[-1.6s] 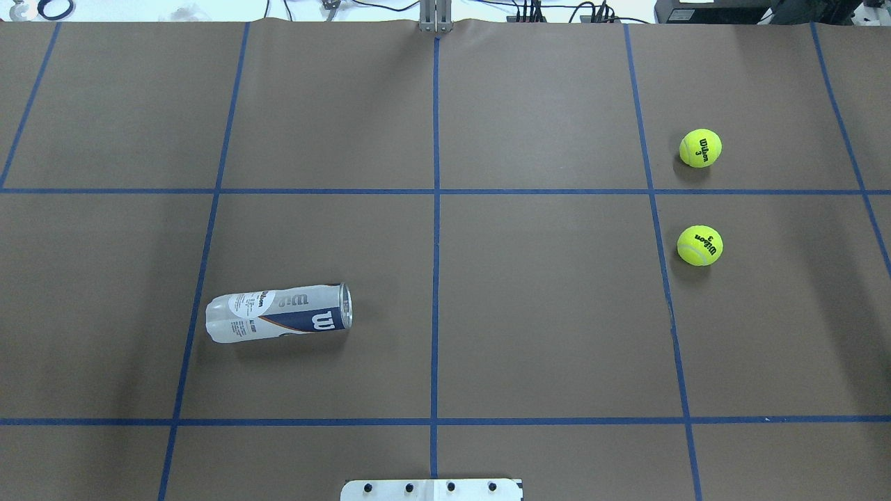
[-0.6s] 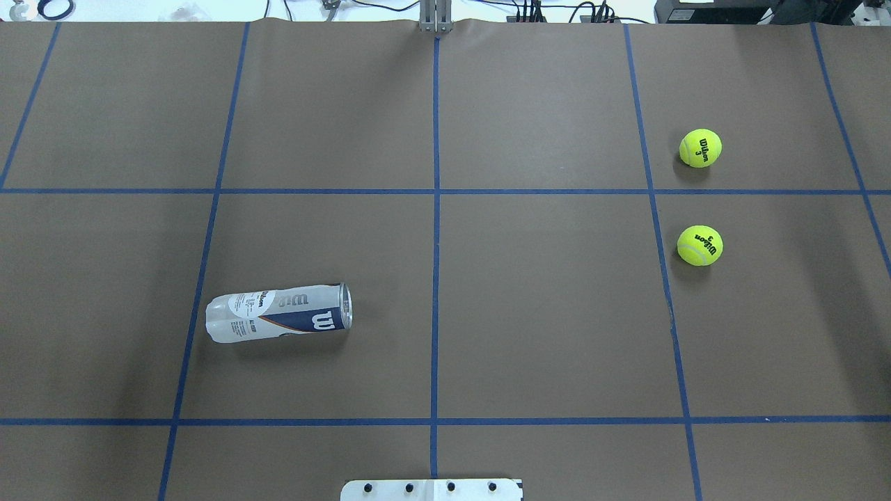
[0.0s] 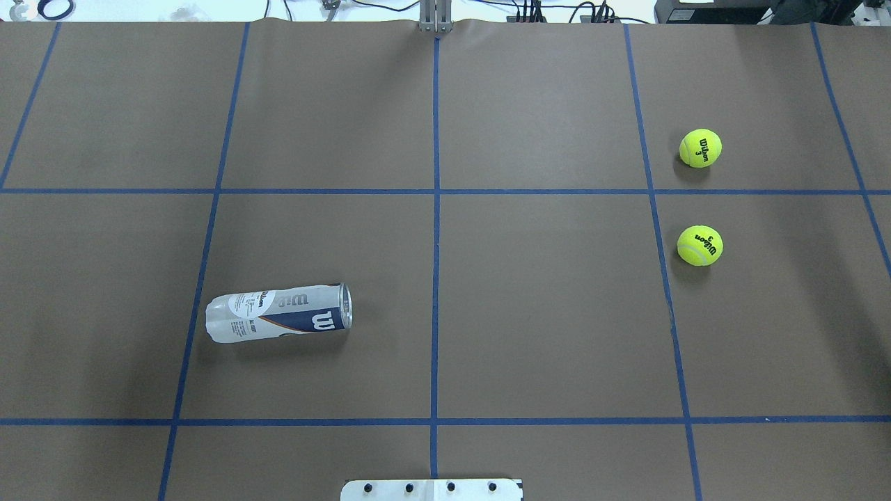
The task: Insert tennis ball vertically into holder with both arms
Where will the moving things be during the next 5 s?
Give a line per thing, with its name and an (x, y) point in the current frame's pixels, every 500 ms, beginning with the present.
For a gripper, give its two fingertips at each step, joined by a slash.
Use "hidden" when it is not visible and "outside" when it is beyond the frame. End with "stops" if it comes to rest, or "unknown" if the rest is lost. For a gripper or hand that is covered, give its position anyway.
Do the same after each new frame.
robot's left gripper: outside outside outside outside (86, 71)/(103, 122) (197, 150)/(203, 202) (268, 209)/(270, 264) (299, 227)/(301, 282) (319, 258)/(320, 312) (326, 266)/(327, 319) (327, 272)/(328, 325)

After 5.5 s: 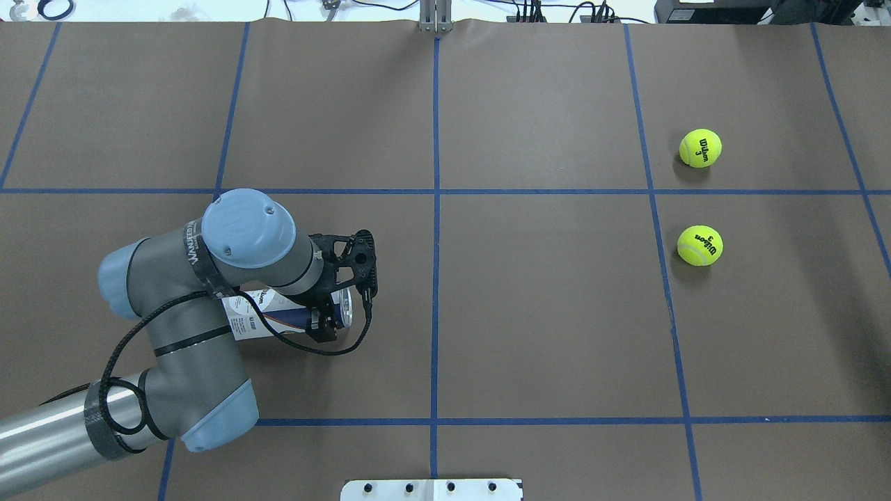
Wilson tennis ball can: (280, 313) (280, 313) (280, 312) (287, 308) (316, 300) (373, 281) (413, 245) (442, 198) (456, 170) (440, 179) (432, 186)
robot's left gripper: (332, 273)/(334, 324) (337, 279)/(339, 329) (338, 283)/(340, 328) (337, 282)/(339, 323) (368, 268)/(372, 312) (426, 234)/(440, 283) (471, 161)/(496, 207) (477, 112)/(507, 154) (432, 109)/(458, 146) (418, 127)/(442, 162) (429, 140)/(455, 178)

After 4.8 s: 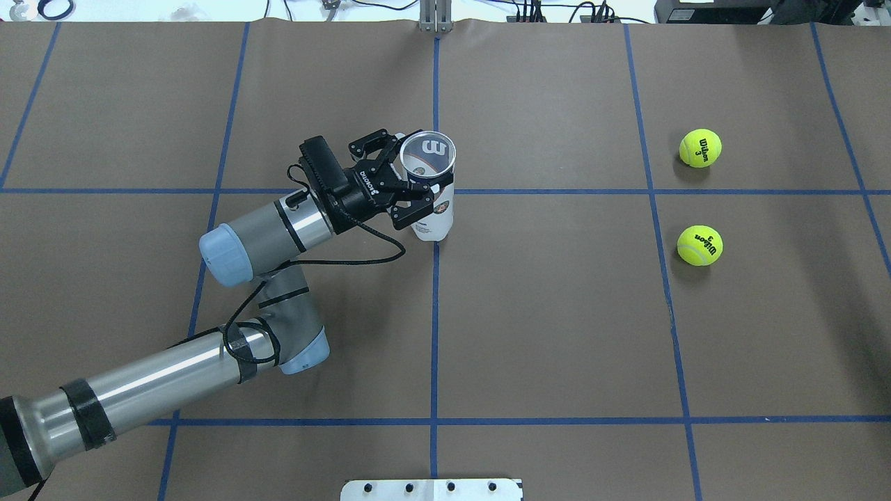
Wilson tennis ball can: (430, 185) (435, 188) (439, 191) (440, 192) stops
robot's left gripper: (424, 137)/(450, 174) (432, 143)/(458, 181) (432, 143)/(458, 182) (428, 141)/(458, 184) (429, 141)/(459, 185) (434, 149)/(464, 194) (439, 155)/(468, 201) stops
robot's right gripper: outside outside outside outside outside outside outside (826, 178)/(877, 177) (715, 183)/(766, 188) (666, 217)/(716, 220) (670, 228)/(720, 228)

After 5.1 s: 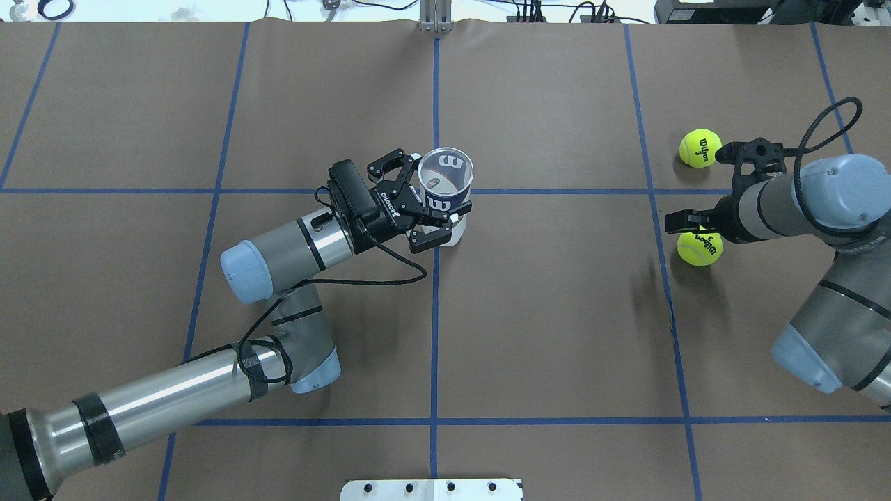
yellow tennis ball: (699, 246) (699, 246) (694, 243) (675, 228) (637, 199) (574, 169) (503, 150) (455, 162) (452, 169) (448, 201) (447, 215)
robot's right gripper: (673, 229)/(723, 229) (674, 242)/(723, 239) (669, 247)/(710, 244) (653, 232)/(689, 229) (593, 188)/(633, 187) (537, 152)/(581, 158) (475, 146)/(521, 159) (430, 159)/(476, 173) (431, 162)/(477, 176) (423, 157)/(485, 175) (430, 148)/(493, 164)

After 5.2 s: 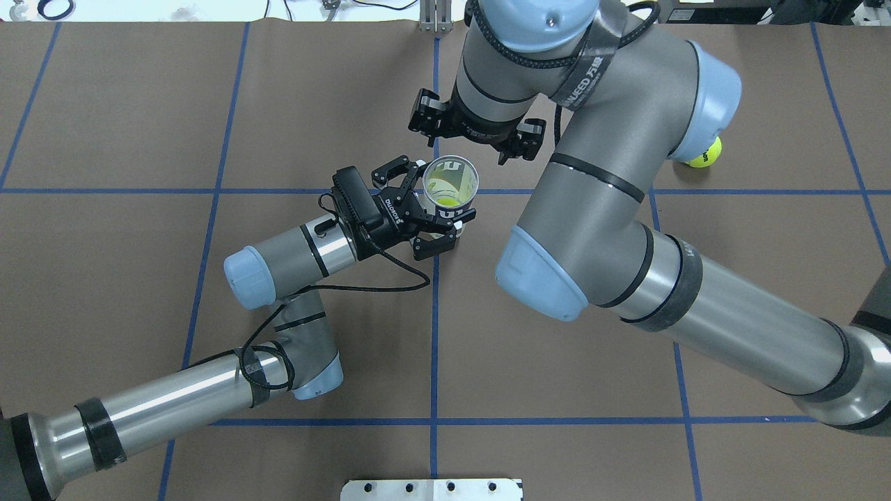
yellow tennis ball: (700, 149) (700, 149) (700, 149) (700, 149) (700, 149) (700, 149) (700, 149) (692, 140) (672, 123) (612, 110) (511, 117)
robot's left gripper: (444, 163)/(473, 209) (437, 150)/(467, 196) stops
robot's right gripper: (447, 130)/(511, 145) (503, 104)/(567, 113) (564, 89)/(627, 90) (625, 79)/(680, 75) (675, 106)/(724, 98) (687, 144)/(733, 136) (676, 159)/(720, 150) (678, 158)/(710, 150) (656, 135)/(688, 130) (597, 117)/(635, 120) (485, 122)/(529, 133)

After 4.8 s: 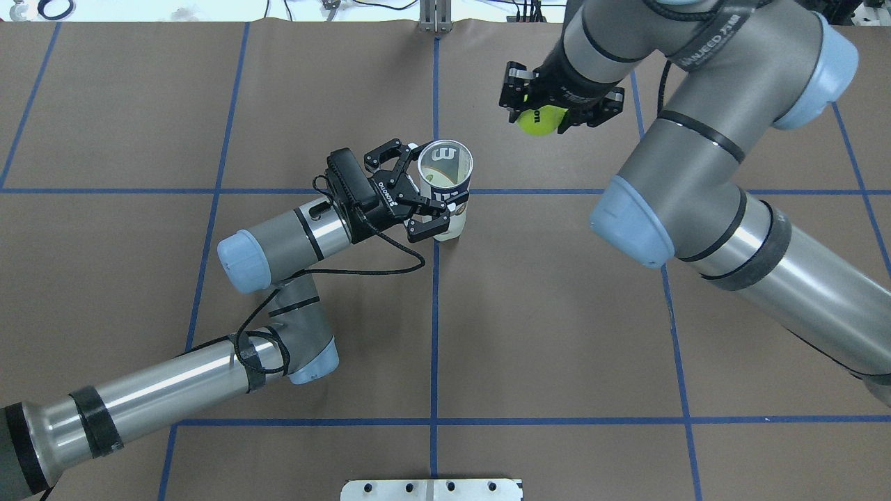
yellow tennis ball: (540, 113) (484, 127) (456, 136) (442, 151) (444, 192) stops
robot's left gripper: (436, 148)/(466, 193) (436, 149)/(466, 194) (437, 150)/(467, 195) (437, 150)/(467, 195) (438, 150)/(468, 195) (439, 149)/(469, 194) (445, 141)/(475, 188) (442, 116)/(475, 164) (412, 75)/(445, 124) (353, 32)/(386, 80) outside/(295, 32)
robot's right gripper: (519, 118)/(562, 127) (449, 132)/(494, 144) (421, 143)/(467, 156) (410, 137)/(468, 153) (405, 136)/(472, 153) (416, 131)/(483, 146) (508, 77)/(574, 87) (630, 47)/(694, 46) (763, 72)/(822, 61) outside outside

